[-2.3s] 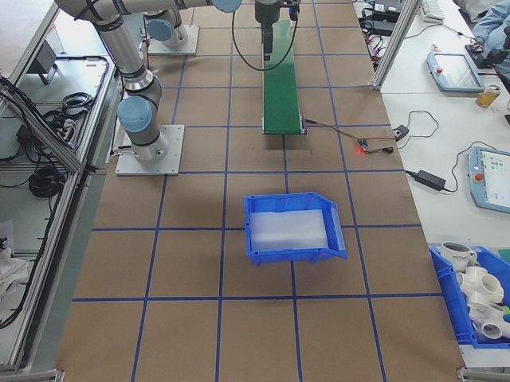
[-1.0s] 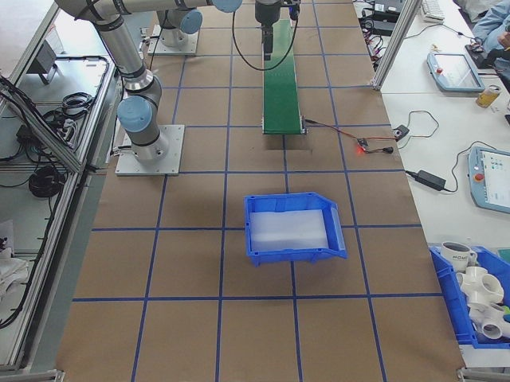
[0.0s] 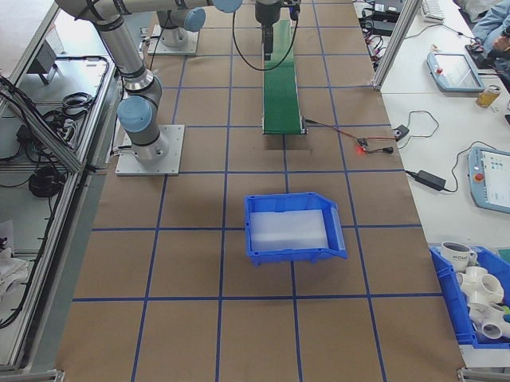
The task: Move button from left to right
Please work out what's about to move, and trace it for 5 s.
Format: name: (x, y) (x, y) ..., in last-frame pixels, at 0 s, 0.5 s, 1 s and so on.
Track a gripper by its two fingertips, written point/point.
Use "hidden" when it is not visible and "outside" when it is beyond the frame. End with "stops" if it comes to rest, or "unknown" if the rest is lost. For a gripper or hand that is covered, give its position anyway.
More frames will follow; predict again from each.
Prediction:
robot's left gripper: outside outside outside/(255, 0) outside/(254, 1) (256, 1)/(255, 2) (255, 1)/(255, 1) outside outside outside (280, 9)/(280, 9) (282, 18)/(282, 18)

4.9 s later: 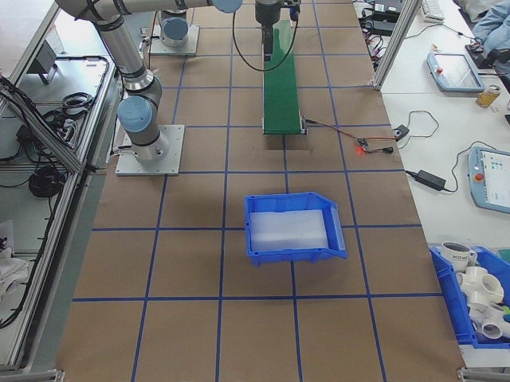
green push button: hidden (277, 27) (277, 28) (277, 30) hidden hidden hidden hidden hidden hidden (280, 78)
robot's left gripper: (281, 17)/(281, 17) (282, 23)/(282, 23) (281, 23)/(281, 29) (280, 21)/(281, 28) (273, 7)/(274, 15) outside outside outside outside outside outside
robot's right gripper: (265, 46)/(266, 62) (265, 46)/(266, 62) (265, 46)/(266, 62) (265, 46)/(266, 62) (266, 45)/(267, 62) (272, 53)/(273, 70) (284, 77)/(285, 94) (290, 79)/(288, 97) stops

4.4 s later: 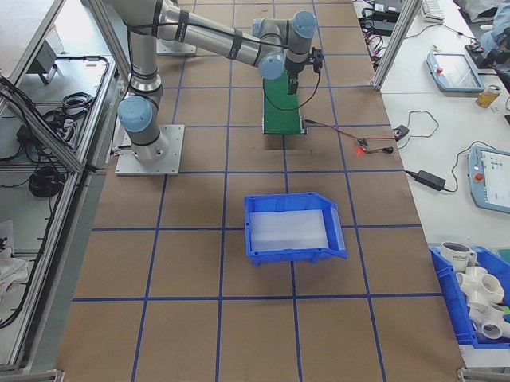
green push button: hidden (280, 78) (280, 82) (281, 90) (281, 99) (289, 107) (297, 116) (298, 145) (293, 186) (292, 211) (291, 226)
robot's right gripper: (289, 78)/(289, 97) (289, 77)/(286, 95) (287, 72)/(284, 89) (284, 83)/(283, 98) (282, 106)/(282, 106) (280, 115)/(280, 115) (298, 124)/(298, 124) (303, 154)/(303, 155) (292, 195)/(292, 196) (284, 228)/(295, 234) (277, 229)/(301, 240)

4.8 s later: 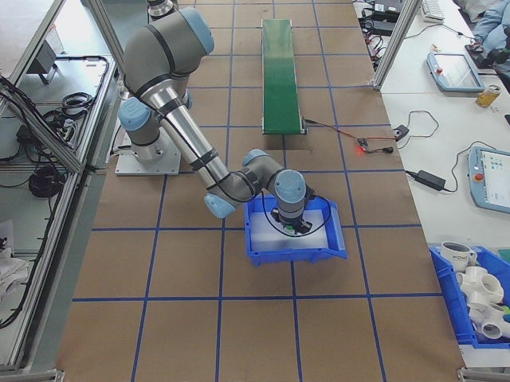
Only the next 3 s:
robot's right gripper: (278, 229)/(301, 241) (277, 221)/(301, 232) (266, 175)/(287, 192) (272, 97)/(285, 116) (273, 42)/(279, 61) (262, 26)/(262, 44) (261, 26)/(262, 43)

